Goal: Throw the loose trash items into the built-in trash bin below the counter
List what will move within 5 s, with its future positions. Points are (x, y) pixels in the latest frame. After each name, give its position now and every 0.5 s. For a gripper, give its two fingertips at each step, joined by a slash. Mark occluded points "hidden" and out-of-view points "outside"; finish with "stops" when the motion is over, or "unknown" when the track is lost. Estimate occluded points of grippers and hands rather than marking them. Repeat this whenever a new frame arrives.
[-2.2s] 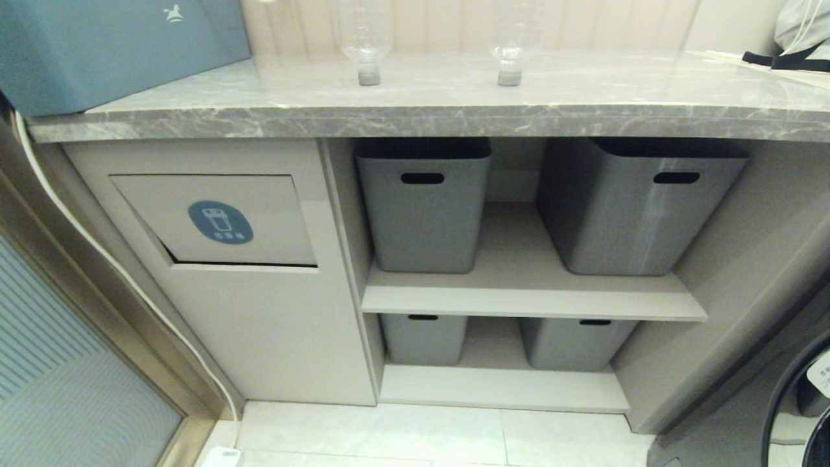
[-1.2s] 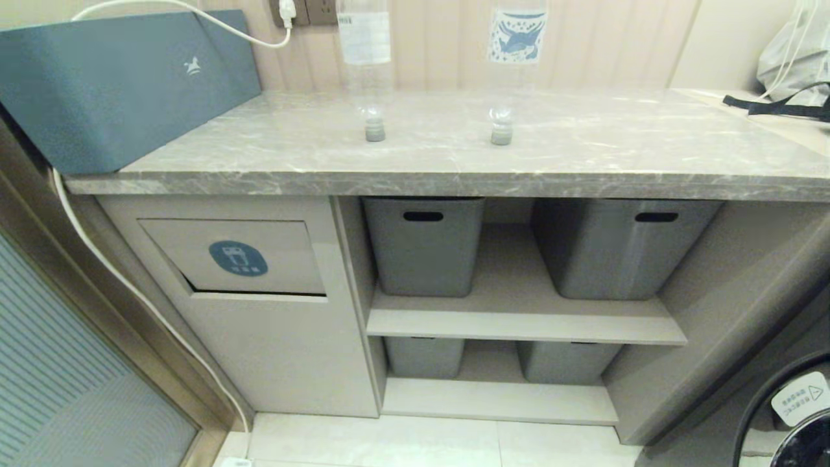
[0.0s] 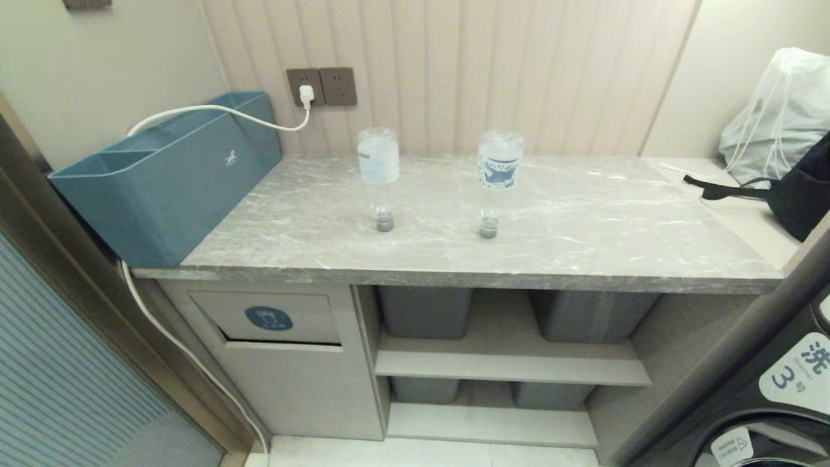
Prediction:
clear bottle with white label: (380, 175) (380, 177) (380, 179) (380, 179) (380, 179) (380, 179) (380, 179) (381, 178) (368, 155) (252, 174) (74, 321)
robot's left gripper: outside (37, 349)/(52, 354) (257, 212)/(295, 220) (321, 191)/(361, 214) (351, 185)/(391, 204) (364, 175)/(405, 193) (378, 168)/(418, 185) (392, 168)/(423, 182) (395, 159)/(416, 165) (287, 138)/(307, 109) (79, 361)/(82, 315)

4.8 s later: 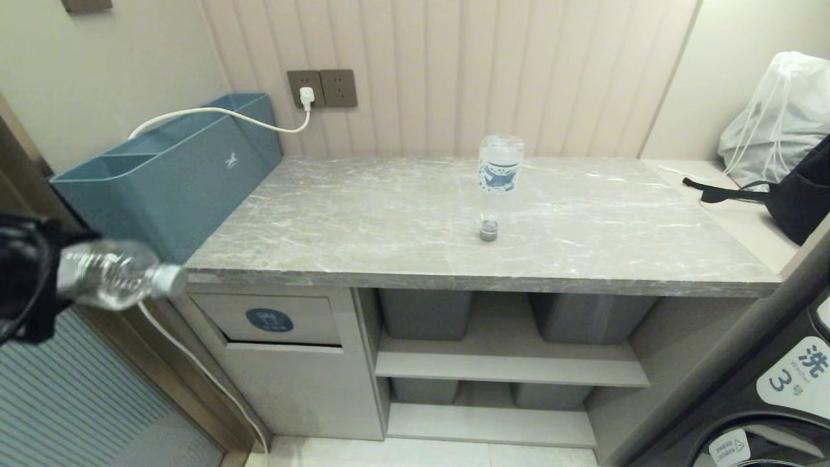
clear bottle with white label: (86, 272) (56, 393) (69, 399) (83, 393) (104, 360) (136, 327) (171, 302) (207, 281) (221, 271) (231, 266) (234, 261)
clear bottle with blue whale label: (495, 183) (495, 183) (495, 183) (497, 170) (503, 134) (507, 102) (510, 80) (512, 62) stops
trash bin flap with blue logo: (268, 319) (268, 319) (268, 319) (265, 313) (254, 294) (245, 276) (239, 263) (235, 253) (237, 250) (240, 244) (241, 239)
robot's left gripper: (115, 273)/(121, 230) (71, 395)/(68, 350) (96, 391)/(92, 350) (107, 393)/(105, 353) (141, 359)/(139, 322) (172, 334)/(170, 302) (199, 312)/(197, 283) (231, 281)/(229, 256) (244, 270)/(242, 247) (251, 268)/(248, 245) (251, 265)/(248, 241)

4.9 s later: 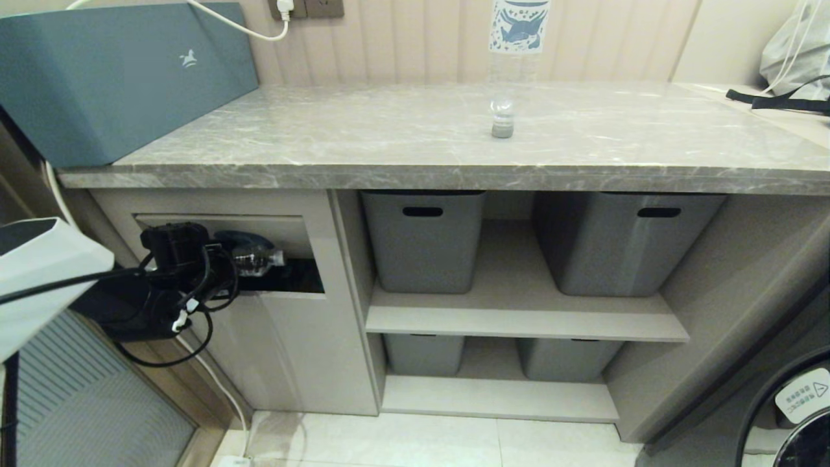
trash bin flap with blue logo: (241, 240) (242, 235) (243, 232) (241, 236) (239, 244) (233, 256) stops
robot's left gripper: (251, 265)/(247, 241) (254, 269)/(250, 234) (257, 274)/(253, 232) (254, 278)/(250, 233) (193, 291)/(193, 262) (145, 144)/(146, 143) (417, 20)/(419, 20) (509, 34)/(512, 34) (325, 257)/(327, 258) outside outside

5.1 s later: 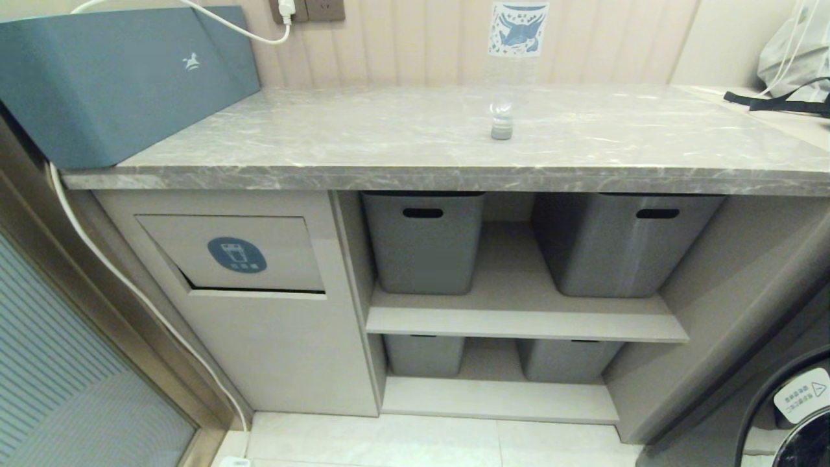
clear bottle with blue whale label: (512, 62) (509, 89) (502, 140) (499, 150) stops
trash bin flap with blue logo: (235, 253) (243, 270) (257, 297) stops
robot's right gripper: outside outside outside outside outside (663, 208)/(700, 187) (554, 160)/(599, 142) (515, 129)/(563, 114) (495, 120)/(544, 106) (488, 113)/(538, 100) (486, 118)/(536, 105)

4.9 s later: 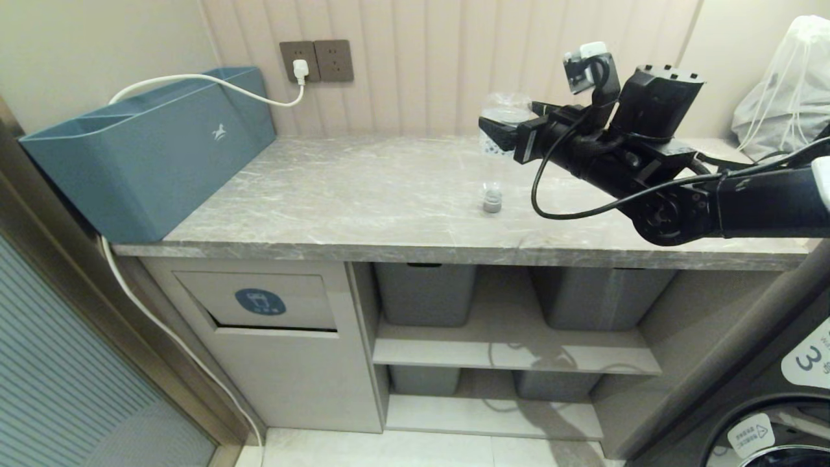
clear bottle with blue whale label: (499, 150) (499, 150) (499, 150) (500, 147) (480, 132) (436, 113) (409, 114) (395, 118) (381, 122) (367, 154) (355, 181)
robot's left gripper: outside outside outside outside outside (78, 287)/(100, 346) (319, 193)/(349, 238) (379, 192)/(413, 235) (386, 180)/(422, 219) (381, 208)/(417, 259) (374, 197)/(412, 252)
robot's right gripper: (486, 117)/(536, 104) (483, 105)/(534, 94) (477, 112)/(526, 101) (485, 113)/(516, 106) (464, 83)/(490, 82) (414, 46)/(444, 52) (384, 44)/(418, 51) (337, 59)/(378, 64) (317, 93)/(360, 94) (314, 130)/(354, 126) (312, 123)/(353, 119)

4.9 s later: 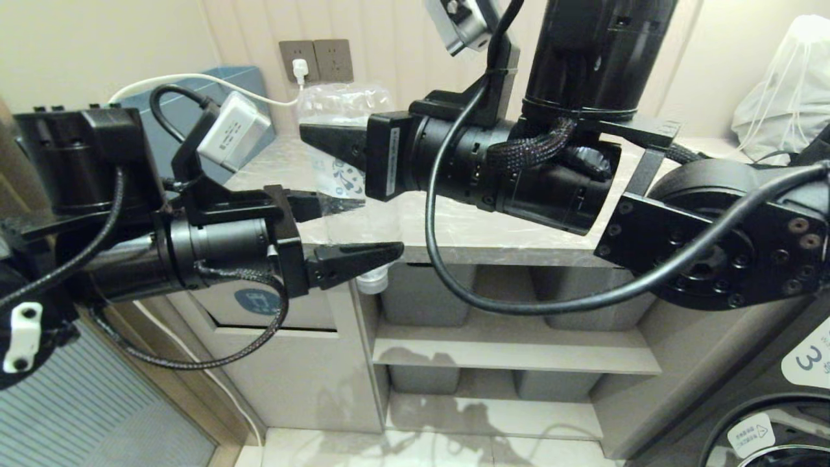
clear bottle with blue whale label: (355, 182) (356, 180) (355, 183) (315, 186) (217, 158) (137, 236) (83, 347) (100, 418) (150, 372) (195, 331) (214, 333)
robot's left gripper: (374, 199)/(412, 255) (380, 200)/(406, 236) (384, 209)/(403, 234) (331, 211)/(353, 226) (242, 170)/(271, 182) (167, 237)/(205, 251) (103, 374)/(149, 378) (126, 465)/(161, 443) (189, 381)/(203, 349) (233, 331)/(235, 305) (252, 339)/(253, 316)
robot's right gripper: (312, 123)/(353, 120) (312, 120)/(353, 117) (305, 125)/(362, 117) (377, 121)/(427, 117) (596, 126)/(598, 126) outside outside stops

